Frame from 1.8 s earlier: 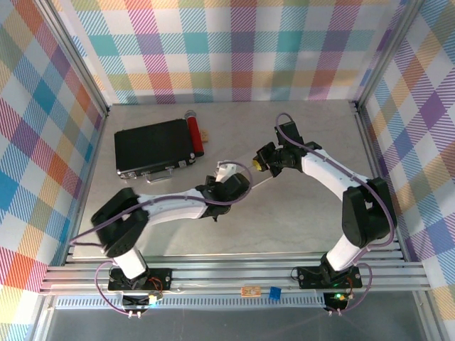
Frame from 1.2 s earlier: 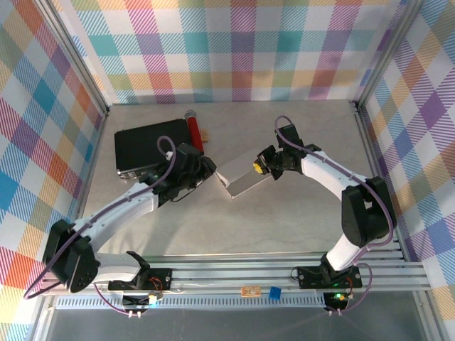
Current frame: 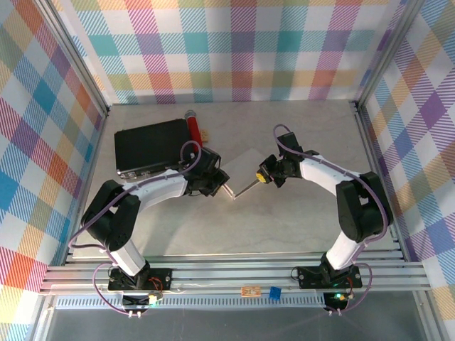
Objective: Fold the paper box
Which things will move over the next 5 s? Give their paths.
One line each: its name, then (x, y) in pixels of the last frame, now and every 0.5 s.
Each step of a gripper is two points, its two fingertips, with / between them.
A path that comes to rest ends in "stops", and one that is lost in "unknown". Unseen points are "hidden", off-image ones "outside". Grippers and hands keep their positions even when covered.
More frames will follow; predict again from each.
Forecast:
robot's left gripper: (219, 186)/(225, 180) (216, 182)/(223, 175) (220, 189)/(224, 185) (221, 188)/(223, 186) (219, 190)/(219, 190) (216, 191)/(216, 191) (215, 191)/(215, 191) (203, 188)/(216, 182) (200, 177)/(208, 162) (210, 180)/(211, 163) (217, 177)/(215, 163)
robot's right gripper: (259, 176)/(259, 176) (259, 183)/(259, 183) (259, 183)/(259, 183) (259, 183)/(259, 183) (255, 151)/(268, 161) (260, 144)/(273, 149) (256, 165)/(264, 173) (255, 167)/(259, 172) (256, 164)/(259, 170) (257, 164)/(260, 170) (260, 166)/(262, 172)

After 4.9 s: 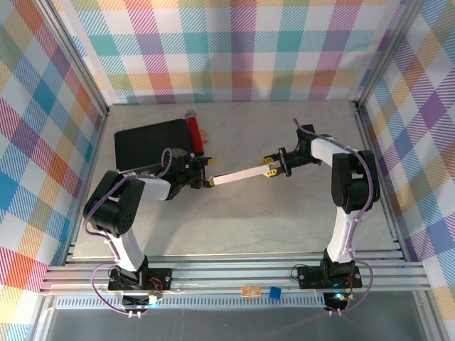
white paper box: (243, 173) (244, 172) (244, 171) (245, 171) (241, 170) (221, 183) (221, 187) stops
robot's left gripper: (216, 178)/(215, 164) (215, 182)/(213, 166) (224, 181)/(222, 167) (228, 174)/(227, 168) (222, 176)/(222, 170) (201, 189)/(201, 183) (200, 194)/(201, 188) stops
robot's right gripper: (260, 166)/(262, 172) (261, 166)/(263, 172) (261, 165)/(263, 171) (262, 164)/(264, 170) (268, 156)/(274, 173) (265, 155)/(272, 155) (255, 176)/(261, 172) (255, 180)/(258, 178) (254, 179)/(254, 179) stops

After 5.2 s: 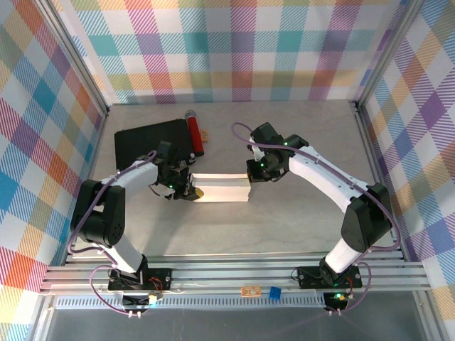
robot's left gripper: (202, 196)/(202, 190) (202, 196)/(202, 190) (203, 196)/(203, 190) (193, 201)/(194, 182) (162, 177)/(168, 168) (169, 175)/(181, 168) (184, 191)/(188, 171) (192, 189)/(194, 174) (193, 186)/(194, 176) stops

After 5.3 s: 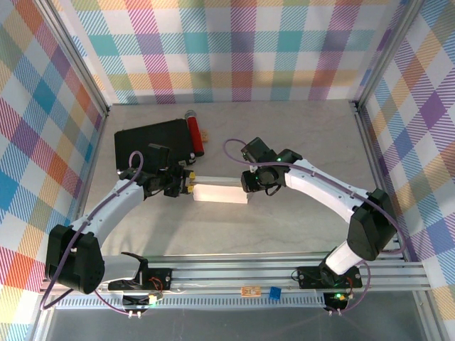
robot's left gripper: (193, 187)/(194, 180) (193, 187)/(194, 180) (193, 187)/(194, 180) (193, 187)/(194, 181) (193, 187)/(194, 181) (193, 187)/(193, 185) (193, 191)/(194, 189) (188, 230)/(190, 225) (174, 197)/(186, 177) (108, 197)/(134, 180) (123, 197)/(147, 189)
robot's right gripper: (246, 186)/(255, 184) (238, 184)/(252, 186) (248, 182)/(256, 195) (245, 175)/(250, 189) (248, 185)/(249, 188) (248, 187)/(249, 188) (249, 191)/(249, 192) (255, 215)/(257, 217) (258, 187)/(279, 196) (302, 180)/(331, 179) (293, 179)/(318, 177)

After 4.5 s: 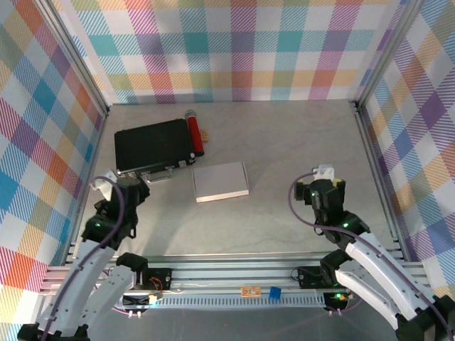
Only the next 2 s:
robot's left gripper: (108, 198)/(134, 181) (123, 196)/(147, 188) (130, 185)/(153, 177) (140, 171)/(163, 166) unknown
robot's right gripper: (302, 181)/(331, 180) (293, 179)/(318, 176) (297, 174)/(320, 172) (298, 161)/(321, 160) unknown

